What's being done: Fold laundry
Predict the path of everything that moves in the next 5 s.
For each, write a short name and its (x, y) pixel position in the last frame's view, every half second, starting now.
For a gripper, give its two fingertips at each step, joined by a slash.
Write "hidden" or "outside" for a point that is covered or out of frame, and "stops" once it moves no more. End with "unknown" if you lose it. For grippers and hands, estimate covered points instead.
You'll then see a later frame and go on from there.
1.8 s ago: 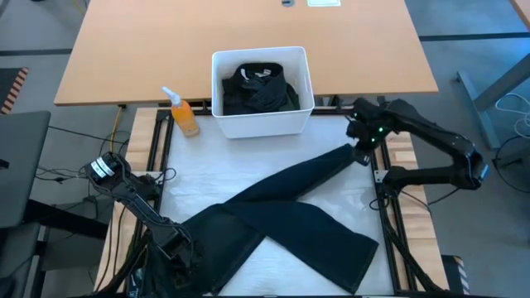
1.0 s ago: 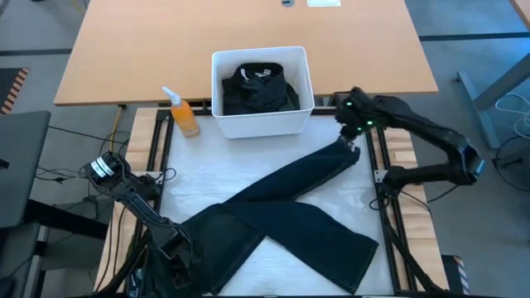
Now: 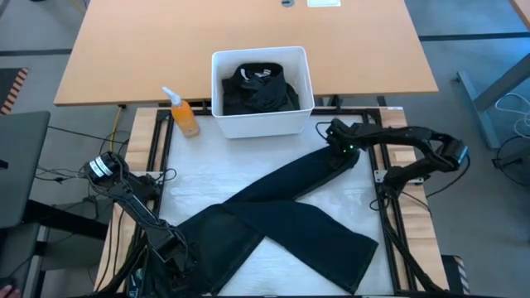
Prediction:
robot's left gripper: (173, 270)/(175, 282) (173, 270)/(176, 282) (174, 270)/(177, 281) (175, 270)/(178, 281) (174, 270)/(177, 281) (174, 265)/(177, 276) (180, 260)/(181, 273) (182, 260)/(182, 272) (182, 262)/(183, 274) stops
robot's right gripper: (335, 162)/(339, 158) (337, 134)/(338, 132) (340, 129)/(343, 126) (333, 150)/(337, 144) (340, 161)/(343, 157) (353, 144)/(356, 139) (343, 202)/(344, 195) (362, 274)/(359, 267) (367, 290)/(365, 282) (364, 294)/(361, 287) (359, 293)/(356, 285)

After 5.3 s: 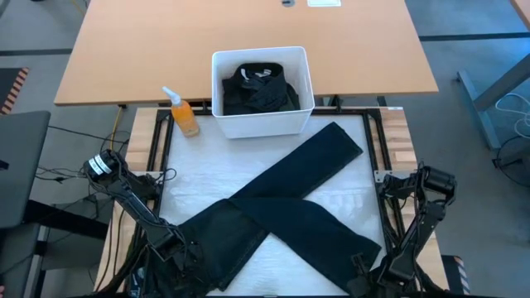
robot's right gripper: (361, 296)/(356, 285) (353, 293)/(349, 281) (348, 268)/(348, 266) (334, 181)/(334, 180) (344, 125)/(345, 124) (341, 108)/(341, 107) (348, 109)/(354, 101) (346, 111)/(354, 106) (342, 129)/(351, 123) (341, 139)/(349, 132) (338, 148)/(345, 142)

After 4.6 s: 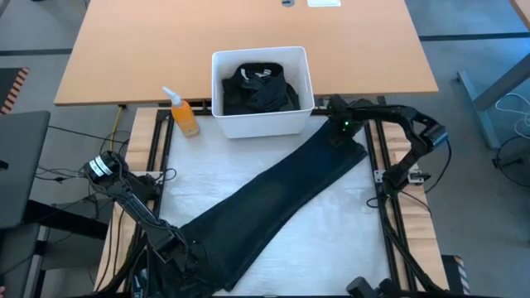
dark blue jeans: (253, 210) (253, 210) (253, 210) (261, 200) (271, 188) (279, 186) (287, 190) (286, 199) (282, 205) stops
robot's left gripper: (182, 264)/(185, 276) (181, 265)/(184, 277) (184, 263)/(186, 275) (217, 238)/(220, 250) (249, 212)/(253, 222) (284, 205)/(288, 216) (302, 189)/(304, 201) (248, 209)/(250, 221) (212, 219)/(215, 231) (211, 235)/(215, 246) (215, 247)/(218, 259)
robot's right gripper: (339, 141)/(347, 135) (336, 150)/(342, 145) (338, 141)/(339, 141) (353, 110)/(354, 109) (346, 106)/(346, 106) (326, 123)/(326, 122) (322, 133)/(322, 132) (301, 154)/(301, 153) (280, 198)/(280, 197) (244, 245)/(243, 244) (265, 207)/(265, 206)

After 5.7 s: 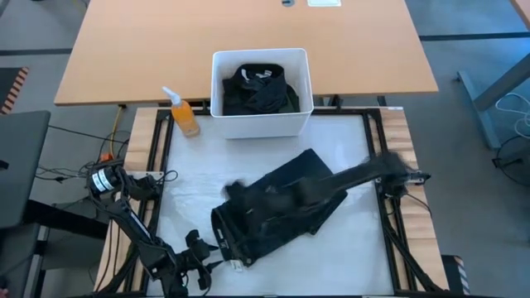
robot's left gripper: (219, 249)/(223, 262) (219, 252)/(222, 264) (220, 248)/(224, 260) (214, 257)/(218, 269) (230, 246)/(231, 262) (261, 199)/(264, 212) (250, 198)/(255, 209) (241, 238)/(240, 250) (225, 256)/(225, 269) (225, 252)/(225, 265) (240, 235)/(241, 248)
robot's right gripper: (249, 201)/(249, 200) (233, 230)/(233, 226) (260, 223)/(259, 214) (285, 216)/(285, 209) (284, 222)/(285, 214) (281, 223)/(282, 216) (283, 221)/(284, 214) (285, 220)/(286, 213) (285, 220)/(286, 213) (295, 223)/(296, 215) (312, 229)/(312, 222)

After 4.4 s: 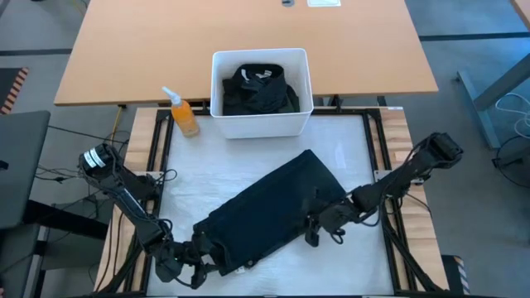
robot's left gripper: (224, 254)/(224, 267) (236, 238)/(236, 251) (256, 233)/(253, 247) (255, 233)/(251, 247) (260, 219)/(258, 233) (274, 176)/(275, 188) (286, 168)/(289, 180) (286, 171)/(288, 182) (285, 174)/(287, 185) stops
robot's right gripper: (291, 222)/(292, 215) (309, 228)/(310, 220) (313, 228)/(314, 220) (311, 232)/(311, 225) (322, 234)/(321, 226) (335, 215)/(335, 207) (332, 206)/(331, 195) (325, 204)/(324, 194) (324, 206)/(323, 196) (322, 197)/(322, 190) (326, 179)/(326, 178)

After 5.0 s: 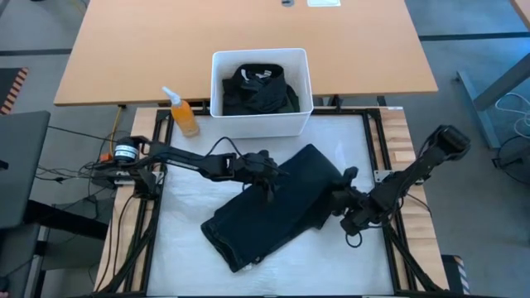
dark blue jeans: (276, 207) (286, 200) (289, 199) (292, 199) (292, 200) (287, 203) (275, 214) (272, 220) (266, 223) stops
robot's left gripper: (282, 174)/(284, 185) (279, 174)/(281, 186) (278, 173)/(280, 185) (273, 200)/(273, 212) (263, 207)/(264, 218) (253, 215)/(253, 225) (244, 226)/(243, 237) (239, 231)/(238, 242) (242, 229)/(240, 241) (238, 237)/(237, 249) (238, 236)/(237, 248)
robot's right gripper: (326, 179)/(326, 178) (335, 167)/(335, 167) (340, 162)/(340, 162) (349, 172)/(349, 172) (350, 184)/(352, 180) (341, 183)/(344, 175) (315, 184)/(317, 178) (331, 190)/(332, 185) (301, 179)/(302, 173) (303, 165)/(305, 160) (309, 148)/(311, 144)

